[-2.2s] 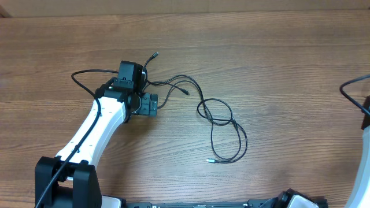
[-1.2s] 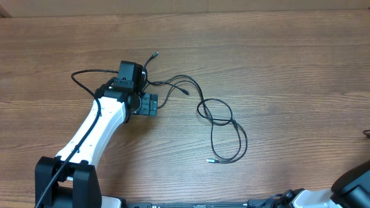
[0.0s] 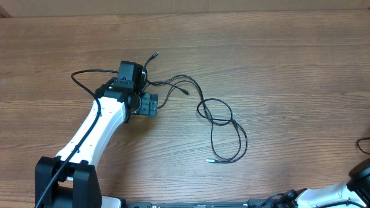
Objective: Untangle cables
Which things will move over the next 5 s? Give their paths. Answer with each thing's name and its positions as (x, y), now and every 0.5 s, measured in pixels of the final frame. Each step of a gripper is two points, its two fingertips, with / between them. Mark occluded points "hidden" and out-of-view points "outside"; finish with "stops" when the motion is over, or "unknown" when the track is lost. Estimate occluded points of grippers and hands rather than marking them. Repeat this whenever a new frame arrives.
curly black cable: (366, 146) (365, 140) (361, 144) (361, 140) stops
robot's right gripper: outside outside outside (352, 67)/outside (290, 74)/(312, 87) (237, 98)/(259, 98) (216, 117)/(234, 107) (216, 122)/(223, 117) (213, 124)/(227, 114) (216, 125)/(225, 119) (220, 124)/(220, 124)

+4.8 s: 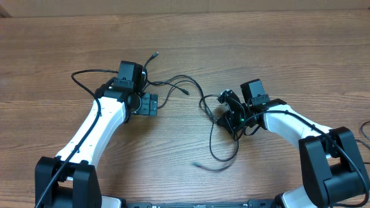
black cable with silver plugs: (205, 117) (204, 112) (199, 98) (206, 84) (209, 86) (224, 73) (226, 70) (228, 67) (226, 70) (223, 74) (218, 78)
black cable with black plugs: (190, 98) (191, 97) (197, 85) (220, 64) (224, 52) (238, 46) (238, 47) (237, 48) (236, 49) (235, 51) (231, 52)
robot's left gripper: (125, 104)/(153, 106) (125, 104)/(153, 106) (125, 104)/(153, 106) (125, 104)/(153, 106) (125, 104)/(153, 106) (125, 104)/(153, 106) (126, 104)/(153, 106) (165, 94)/(187, 94) (215, 70)/(229, 93) (220, 70)/(231, 85) (217, 72)/(217, 72)
robot's right gripper: (219, 122)/(220, 122) (221, 118)/(221, 118) (221, 60)/(221, 60) (239, 14)/(239, 14) outside outside outside outside outside outside outside

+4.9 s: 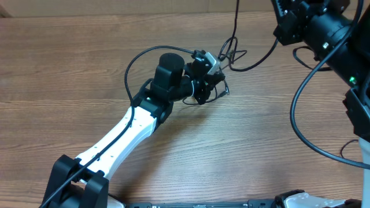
black cable with silver plugs: (221, 77) (205, 80) (180, 90) (174, 88) (178, 89) (181, 91) (179, 93) (174, 93) stops
black cable with black plugs: (236, 52) (213, 51) (154, 71) (163, 65) (182, 65) (188, 66) (181, 73) (168, 83) (158, 82) stops
robot's left gripper: (223, 76)/(223, 76) (164, 67)/(164, 67) (114, 69)/(114, 69) (140, 67)/(140, 67) (195, 59)/(195, 59) (195, 42)/(195, 42) (197, 64)/(197, 64) (154, 101)/(157, 100) (107, 106)/(133, 97) (112, 108)/(138, 97) (118, 109)/(143, 97)
robot's right gripper: outside outside outside (336, 7)/(353, 14) (280, 29)/(298, 30) (261, 30)/(278, 28) (241, 40)/(256, 39) (242, 42)/(259, 41) (222, 50)/(242, 45) (191, 68)/(210, 59) (177, 82)/(195, 75)

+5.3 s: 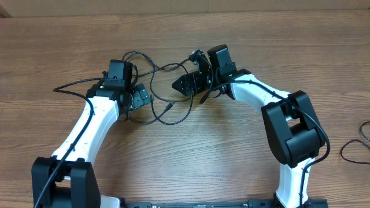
black cable with silver plugs: (172, 92) (170, 94) (180, 90) (194, 93) (206, 99) (219, 105) (217, 107) (211, 110) (213, 110) (215, 109) (217, 109)
black cable with black plugs: (158, 82) (157, 83) (162, 80) (181, 85) (202, 92) (223, 100) (219, 101) (214, 104) (203, 103) (193, 102) (186, 101)
robot's left gripper: (118, 109)/(143, 97) (118, 109)/(143, 97) (118, 109)/(143, 98) (123, 107)/(148, 96) (169, 98)/(189, 103) (171, 89)/(191, 93) (164, 91)/(187, 92) (143, 104)/(168, 96) (135, 105)/(159, 94) (126, 105)/(150, 93) (131, 97)/(156, 87)
robot's right gripper: (174, 85)/(191, 79) (174, 91)/(176, 90) (190, 79)/(190, 79) (228, 49)/(228, 49) (235, 65)/(235, 65) (229, 70)/(229, 70) (220, 72)/(220, 72) (222, 74)/(222, 74) (243, 59)/(243, 59) (327, 36)/(327, 36) (327, 42)/(333, 43)

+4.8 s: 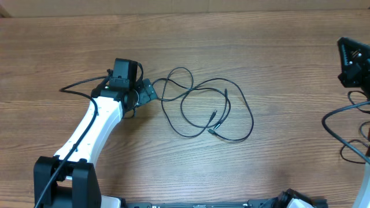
black cable with silver plugs: (217, 109) (217, 109) (217, 109) (217, 109) (217, 109) (217, 109) (217, 109) (218, 108) (217, 105) (210, 99) (217, 106)
black cable with black plugs: (186, 101) (186, 101) (186, 101) (186, 101) (186, 101) (186, 101) (187, 101) (191, 99) (194, 85) (193, 57) (213, 66)
robot's left gripper: (126, 104)/(150, 92) (140, 89)/(166, 87) (166, 83)/(188, 90) (162, 81)/(185, 89) (163, 86)/(184, 92) (164, 86)/(180, 91) (168, 88)/(173, 89) (172, 90)/(172, 90) (180, 48)/(180, 48) (188, 41)/(188, 41) (209, 47)/(209, 47)
robot's right gripper: (341, 40)/(341, 40) (318, 44)/(326, 45) (315, 46)/(324, 47) (315, 46)/(324, 47) (315, 47)/(323, 49) (315, 48)/(321, 50) (316, 50)/(319, 51) (314, 54)/(315, 55) (281, 61)/(285, 61) (247, 73)/(256, 70) (222, 85)/(240, 76)

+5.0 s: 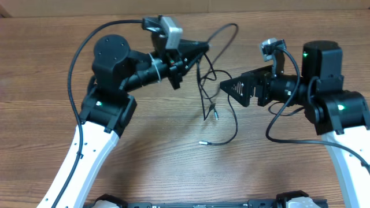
black cable with silver plugs: (217, 106) (222, 117) (215, 120) (209, 123) (203, 125) stops
black cable with black plugs: (213, 66) (229, 75) (225, 69) (220, 63) (215, 59) (204, 62) (212, 73) (222, 80) (242, 77) (279, 72) (317, 67)
robot's left gripper: (209, 47)/(209, 47) (227, 50)/(227, 50) (228, 42)/(228, 42) (217, 27)/(217, 28) (205, 21)/(205, 21) (194, 33)/(194, 33) (199, 40)/(199, 40) (216, 55)/(218, 58) (200, 44)/(222, 67) (186, 63)/(211, 77) (173, 77)/(200, 86)
robot's right gripper: (222, 85)/(240, 76) (216, 82)/(235, 77) (219, 82)/(241, 80) (225, 87)/(250, 86) (225, 83)/(250, 82) (223, 63)/(247, 58) (221, 60)/(244, 45) (233, 50)/(233, 50) (271, 15)/(271, 15) outside outside

